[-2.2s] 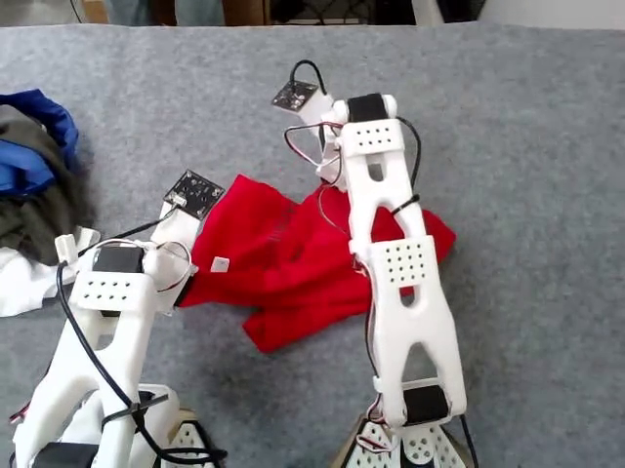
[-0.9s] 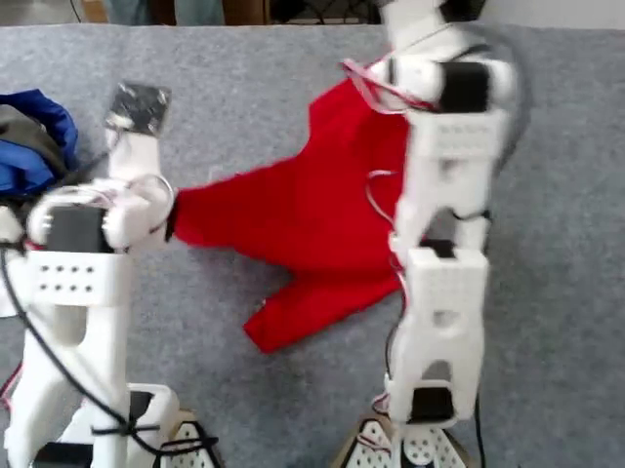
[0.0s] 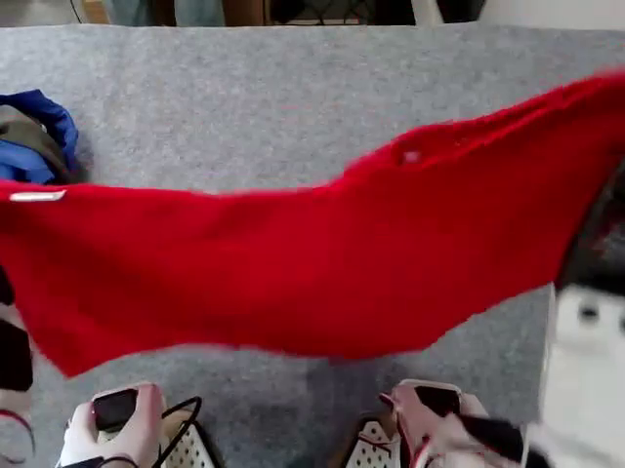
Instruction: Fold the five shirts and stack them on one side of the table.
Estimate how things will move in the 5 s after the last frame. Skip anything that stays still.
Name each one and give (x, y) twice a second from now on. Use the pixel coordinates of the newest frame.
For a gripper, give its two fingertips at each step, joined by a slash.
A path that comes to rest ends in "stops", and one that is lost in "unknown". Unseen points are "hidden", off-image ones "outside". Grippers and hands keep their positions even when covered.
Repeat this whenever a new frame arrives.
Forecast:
red t-shirt: (327, 242) (327, 314) (354, 327) (339, 270) (314, 208) (345, 246) (329, 274) (292, 210) (270, 176) (274, 206) (278, 231)
left gripper: outside outside outside outside outside outside (17, 248)/(25, 247) (86, 135)/(94, 133) (93, 81)/(100, 80) (116, 147)/(123, 146) (136, 209)/(142, 208)
right gripper: outside outside outside outside (613, 2)/(603, 0) outside (591, 93)/(584, 89) (458, 17)/(446, 18) outside outside (402, 150)/(395, 148)

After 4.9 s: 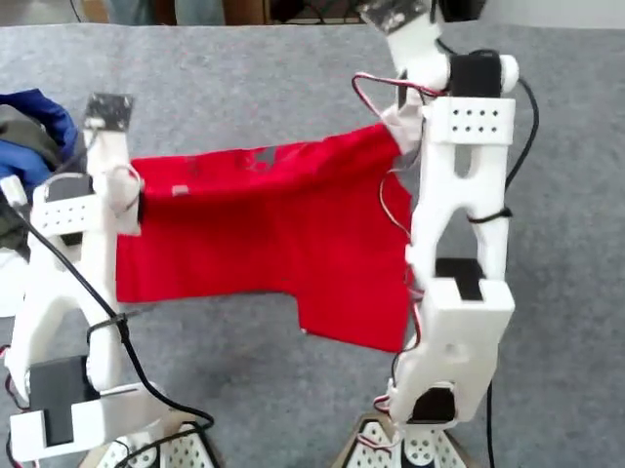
red t-shirt: (278, 229) (277, 237) (278, 244) stops
left gripper: (135, 200)/(141, 199) (140, 246)/(146, 244) (138, 277)/(144, 275) (136, 286)/(142, 284) (136, 287)/(142, 285) (131, 286)/(140, 286) (109, 284)/(134, 292) (98, 205)/(119, 203) (129, 216)/(145, 214) (117, 213)/(131, 210) (110, 177)/(126, 171)
right gripper: (402, 132)/(395, 129) (401, 224)/(393, 225) (400, 283)/(393, 285) (402, 307)/(394, 311) (402, 317)/(395, 320) (405, 316)/(395, 322) (414, 305)/(395, 321) (420, 216)/(400, 224) (400, 195)/(388, 197) (409, 188)/(396, 190) (421, 177)/(409, 177)

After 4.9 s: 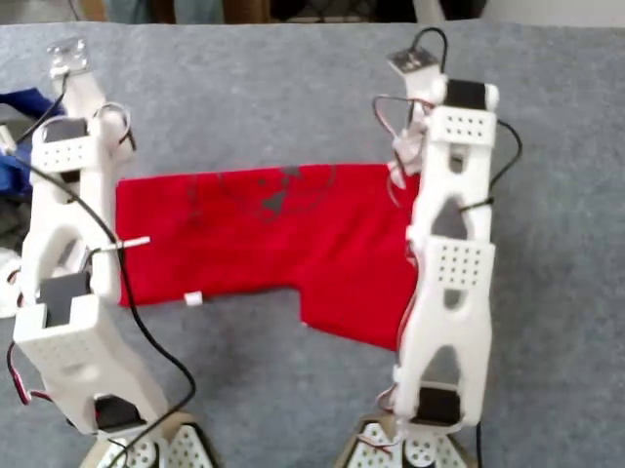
left gripper: (107, 174)/(124, 168) (122, 191)/(135, 186) (116, 178)/(131, 171) (124, 217)/(140, 210) (139, 265)/(154, 261) (142, 272)/(156, 269) (130, 240)/(145, 236) (133, 212)/(147, 208) (133, 202)/(147, 198) (130, 195)/(145, 193) (140, 207)/(154, 205)
right gripper: (422, 175)/(409, 175) (419, 184)/(406, 184) (441, 166)/(429, 165) (439, 178)/(426, 180) (431, 213)/(419, 217) (442, 227)/(429, 231) (447, 195)/(434, 199) (424, 190)/(411, 193) (418, 179)/(405, 180) (417, 163)/(404, 164) (408, 180)/(395, 182)

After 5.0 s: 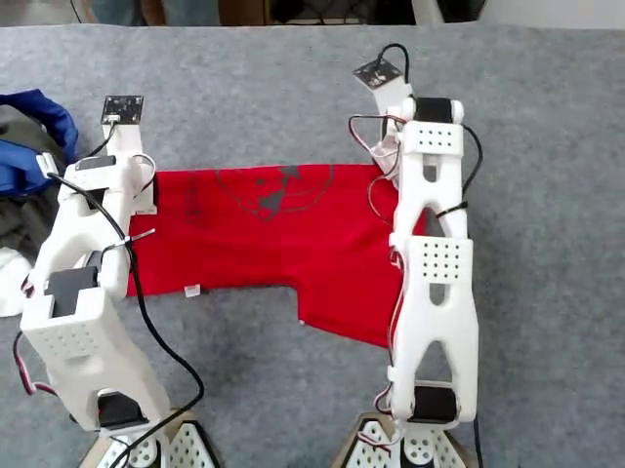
left gripper: (140, 207)/(154, 205) (124, 206)/(139, 203) (125, 233)/(140, 231) (126, 260)/(141, 259) (127, 287)/(142, 287) (134, 286)/(149, 286) (141, 285)/(156, 285) (130, 285)/(144, 281) stops
right gripper: (408, 180)/(395, 182) (428, 151)/(415, 152) (425, 169)/(412, 171) (423, 187)/(410, 190) (420, 205)/(407, 209) (427, 196)/(415, 200) (435, 187)/(422, 191) (403, 247)/(391, 258) (363, 304)/(357, 320) (359, 303)/(354, 320) (356, 301)/(352, 319)

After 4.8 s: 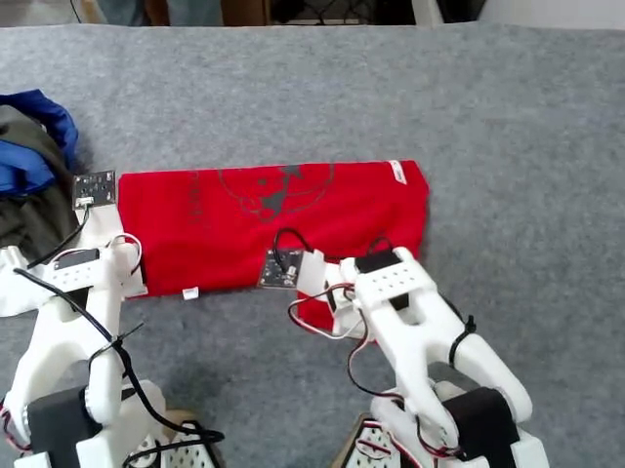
right gripper: (356, 302)/(352, 320) (356, 300)/(352, 319) (356, 291)/(353, 314) (356, 290)/(353, 313) (356, 289)/(353, 312) (356, 292)/(353, 315) (356, 288)/(353, 312) (357, 291)/(353, 315) (357, 296)/(353, 320) (353, 307)/(349, 329) (348, 321)/(346, 333)

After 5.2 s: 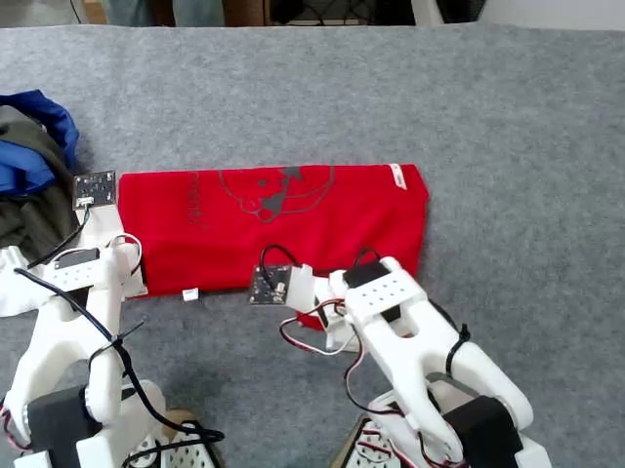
red t-shirt: (281, 243) (275, 236) (269, 230) (264, 224) stops
left gripper: (130, 285)/(144, 281) (130, 285)/(144, 281) (130, 285)/(144, 281) (130, 285)/(144, 281) (130, 285)/(144, 281) (130, 285)/(144, 281) (130, 285)/(144, 281) (87, 236)/(108, 229) (88, 231)/(123, 220) (100, 238)/(143, 225) (113, 234)/(143, 226)
right gripper: (348, 326)/(346, 332) (345, 286)/(343, 293) (341, 246)/(339, 253) (339, 211)/(337, 219) (339, 196)/(337, 207) (369, 213)/(362, 223) (385, 213)/(376, 222) (427, 183)/(416, 189) (464, 191)/(450, 192) (484, 201)/(469, 199) (498, 200)/(484, 197)

